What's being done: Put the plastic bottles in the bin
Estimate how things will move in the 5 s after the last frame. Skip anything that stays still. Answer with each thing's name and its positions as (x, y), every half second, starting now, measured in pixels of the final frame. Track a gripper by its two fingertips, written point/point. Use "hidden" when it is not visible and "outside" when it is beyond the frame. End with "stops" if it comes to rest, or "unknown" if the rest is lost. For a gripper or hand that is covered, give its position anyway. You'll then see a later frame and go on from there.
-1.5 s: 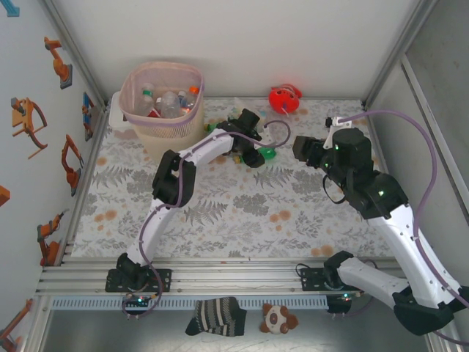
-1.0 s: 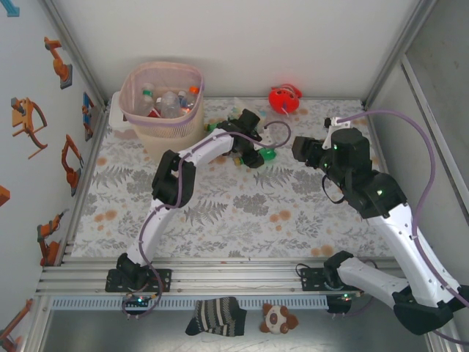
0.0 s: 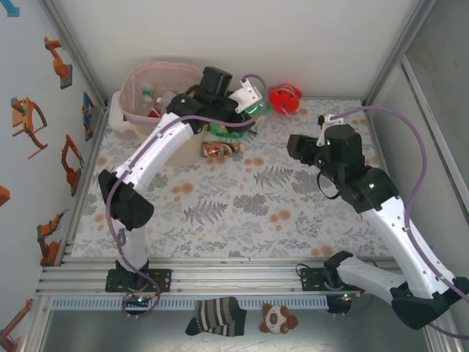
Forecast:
green plastic bottle: (251, 111) (214, 99) (177, 87) (157, 81) (166, 82) (174, 80) (182, 81) (183, 81) (183, 81) (187, 84) (189, 86)
brown coffee bottle: (222, 149) (222, 149) (222, 149) (222, 149) (224, 149) (228, 149) (231, 149) (232, 150) (232, 150) (233, 150) (234, 154)
beige bin with purple rim: (164, 114) (164, 114) (164, 114) (164, 114) (166, 114) (170, 114) (173, 114) stops
robot's left gripper: (245, 107)/(252, 120) (189, 74)/(203, 80) (156, 75)/(170, 69) (147, 83)/(155, 71) (157, 89)/(161, 75) (164, 89)/(168, 69) (161, 90)/(166, 69) (155, 61)/(160, 51) (171, 67)/(173, 65) (183, 72)/(184, 71) (177, 79)/(180, 77)
robot's right gripper: (293, 138)/(313, 141) (284, 137)/(303, 139) (282, 136)/(301, 138) (283, 136)/(302, 138) (286, 137)/(306, 138) (293, 142)/(313, 143) (293, 143)/(313, 145) (287, 143)/(306, 144) stops

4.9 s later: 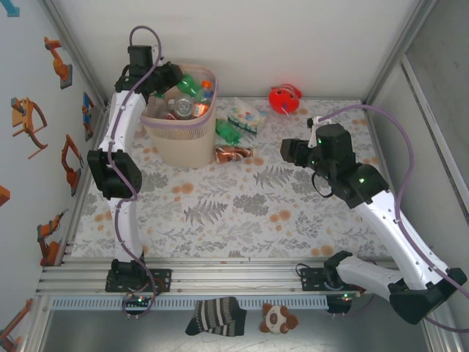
green plastic bottle: (190, 87) (184, 84) (179, 82) stops
green plastic bottle with yellow cap: (227, 131) (227, 131) (226, 131) (226, 131) (225, 131) (224, 130) (223, 130) (224, 127) (227, 125) (225, 142) (222, 160)
beige bin with purple rim: (177, 115) (173, 114) (169, 112) stops
robot's left gripper: (180, 77)/(183, 75) (166, 85)/(171, 83) (154, 89)/(159, 88) (145, 78)/(153, 76) (135, 113)/(146, 111) (136, 138)/(148, 136) (137, 145)/(148, 142) (137, 148)/(148, 144) (136, 145)/(148, 142) (143, 130)/(155, 131) (176, 134)/(184, 143)
robot's right gripper: (286, 143)/(305, 144) (284, 143)/(303, 144) (282, 143)/(301, 144) (263, 140)/(282, 138) (235, 128)/(252, 124) (224, 132)/(241, 127) (221, 136)/(237, 131) (222, 138)/(235, 136) (229, 131)/(241, 126) (244, 142)/(253, 129) (239, 165)/(238, 147)

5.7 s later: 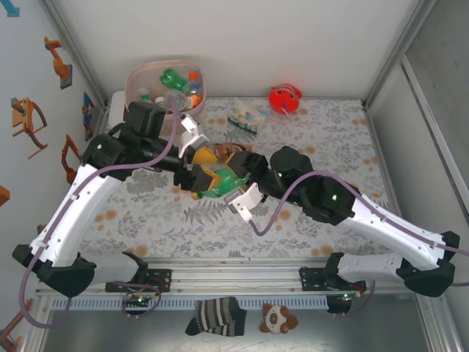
green plastic bottle with yellow cap: (220, 183) (220, 187) (220, 187) (218, 176) (200, 138) (164, 96) (139, 74) (143, 77) (153, 87) (151, 85) (154, 90)
robot's left gripper: (216, 160)/(219, 180) (230, 176)/(231, 194) (230, 179)/(230, 194) (225, 174)/(226, 188) (206, 136)/(213, 150) (163, 85)/(176, 90) (133, 67)/(144, 63) (143, 76)/(152, 71) (151, 86)/(161, 81) (145, 80)/(157, 75) (151, 95)/(166, 90)
robot's right gripper: (236, 176)/(228, 163) (235, 180)/(226, 167) (235, 180)/(226, 167) (241, 181)/(232, 159) (248, 184)/(248, 157) (249, 189)/(254, 160) (250, 183)/(260, 154) (254, 179)/(268, 150) (251, 179)/(265, 150) stops

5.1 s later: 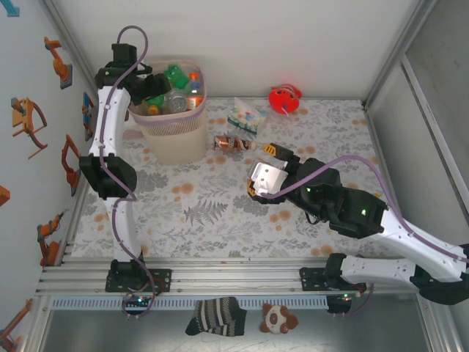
robot's left gripper: (150, 96)/(168, 89) (151, 87)/(169, 80) (144, 89)/(166, 82) (141, 86)/(163, 80) (145, 87)/(168, 84) (142, 117)/(165, 115) (137, 135)/(161, 133) (132, 146)/(156, 143) (127, 150)/(152, 146) (129, 149)/(153, 146) (135, 135)/(157, 135)
robot's right gripper: (250, 179)/(263, 151) (250, 179)/(263, 151) (250, 179)/(263, 151) (247, 178)/(261, 150) (263, 152)/(284, 130) (254, 150)/(267, 130) (241, 154)/(245, 135) (231, 149)/(233, 131) (231, 153)/(232, 139) (233, 155)/(234, 144) (239, 150)/(243, 138)

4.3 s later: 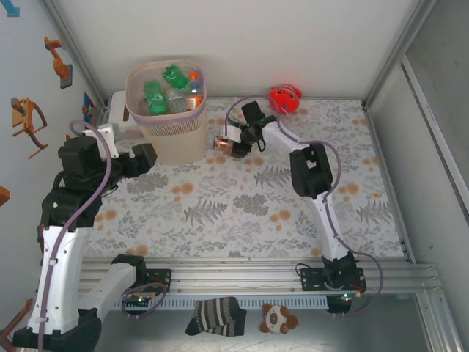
brown coffee bottle: (232, 147) (234, 140) (237, 132) (234, 128) (230, 124) (227, 122) (229, 123) (228, 124) (193, 109) (159, 93) (139, 87)
robot's left gripper: (127, 152)/(151, 148) (132, 142)/(155, 141) (147, 120)/(167, 124) (190, 112)/(203, 124) (222, 109)/(228, 130) (225, 105)/(227, 124) (228, 109)/(229, 124) (227, 109)/(230, 123) (183, 81)/(197, 89) (139, 67)/(156, 71) (127, 72)/(143, 73)
robot's right gripper: (231, 153)/(232, 140) (238, 153)/(240, 141) (234, 141)/(240, 129) (225, 126)/(233, 117) (224, 125)/(226, 115) (224, 136)/(223, 124) (225, 138)/(225, 125) (235, 151)/(239, 128) (242, 151)/(253, 129) stops

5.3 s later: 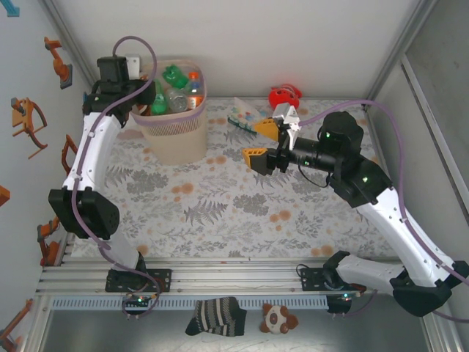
brown coffee bottle: (142, 92) (140, 93) (138, 96) (138, 100) (139, 101) (142, 102) stops
robot's left gripper: (135, 86)/(150, 87) (136, 92)/(150, 92) (126, 85)/(152, 85) (122, 68)/(135, 68) (138, 79)/(142, 79) (142, 79)/(146, 79) (144, 77)/(148, 77) (145, 74)/(150, 74) (136, 68)/(147, 68) (112, 109)/(132, 107) (108, 164)/(134, 157)
robot's right gripper: (243, 151)/(255, 130) (244, 151)/(255, 130) (243, 151)/(255, 130) (243, 151)/(255, 130) (242, 152)/(253, 131) (242, 153)/(253, 132) (242, 153)/(253, 132) (244, 151)/(256, 131) (257, 140)/(276, 125) (285, 144)/(307, 136) (316, 165)/(344, 167)

